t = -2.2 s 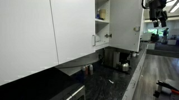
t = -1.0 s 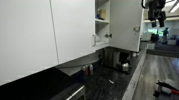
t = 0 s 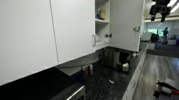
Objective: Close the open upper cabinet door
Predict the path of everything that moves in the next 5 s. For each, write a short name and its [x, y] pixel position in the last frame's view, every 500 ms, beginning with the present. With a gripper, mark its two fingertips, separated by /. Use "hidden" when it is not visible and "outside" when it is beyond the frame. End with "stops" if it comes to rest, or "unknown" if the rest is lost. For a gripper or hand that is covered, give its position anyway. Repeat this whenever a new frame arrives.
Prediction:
gripper: [162, 22]/[153, 21] [159, 21]/[150, 21] [159, 21]/[148, 20] [164, 21]/[153, 20] [158, 22]/[148, 19] [155, 22]/[146, 19] [150, 23]/[142, 18] [145, 23]/[139, 17] [145, 24]/[139, 18] [144, 25]/[138, 18] [141, 24]/[134, 17]

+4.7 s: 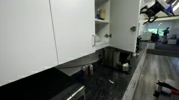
white cabinet door with lock: [124, 25] [122, 25] [121, 25] [118, 25] [115, 25] [113, 25] [109, 25] [107, 24] [106, 24] [105, 24] [104, 24]
gripper: [143, 25]/[137, 18] [139, 24]/[133, 17] [136, 24]/[130, 17] [132, 24]/[126, 17] [127, 26]/[121, 20] [124, 28]/[117, 23] [122, 27]/[116, 22] [119, 26]/[112, 23] [114, 27]/[108, 25] [111, 26]/[105, 25] [109, 26]/[102, 26]

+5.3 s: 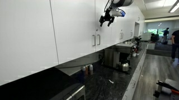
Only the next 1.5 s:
gripper: [107, 26]/[101, 26] [111, 27]/[105, 28] [124, 26]/[117, 27] [139, 26]/[134, 25]

